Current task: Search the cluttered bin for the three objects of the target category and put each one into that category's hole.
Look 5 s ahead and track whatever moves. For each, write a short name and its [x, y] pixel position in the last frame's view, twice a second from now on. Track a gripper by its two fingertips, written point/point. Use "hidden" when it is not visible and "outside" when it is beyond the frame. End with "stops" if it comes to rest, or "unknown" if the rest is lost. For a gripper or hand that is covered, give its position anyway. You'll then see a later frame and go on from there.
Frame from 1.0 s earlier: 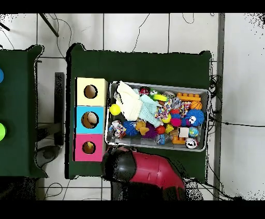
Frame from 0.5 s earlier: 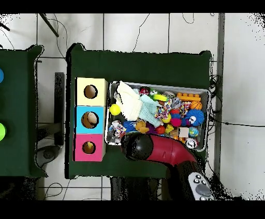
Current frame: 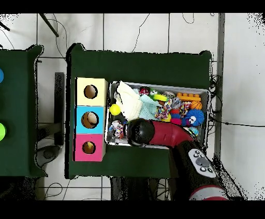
gripper: [130, 130]/[138, 129] [128, 122]/[136, 121] [128, 122]/[136, 122] [125, 127]/[133, 126] [113, 129]/[121, 127] [113, 127]/[120, 125] [115, 126]/[122, 125] [115, 126]/[123, 124] [116, 126]/[123, 124] [120, 124]/[120, 124] [120, 124]/[120, 124]

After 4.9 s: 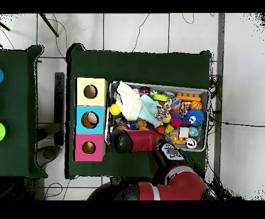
multicolored knotted rope ball: [119, 129] [118, 130] hidden hidden hidden [126, 101] [127, 101] [121, 118] [119, 127] stops
cream cloth: [129, 102] [129, 102] [129, 102] [129, 100] [128, 96] [127, 95] [126, 94] [126, 97] stops
yellow ball: [115, 109] [115, 109] [115, 109] [115, 109] [115, 109] [115, 109] [115, 110] [117, 114] [118, 117] stops
gripper: [120, 124]/[120, 124] [120, 126]/[120, 126] [125, 128]/[125, 128] [127, 115]/[127, 115] [126, 105]/[126, 105] [128, 98]/[128, 98] [128, 89]/[134, 88] [130, 86]/[138, 85] [132, 87]/[140, 86] [140, 90]/[148, 88] [141, 102]/[149, 100]

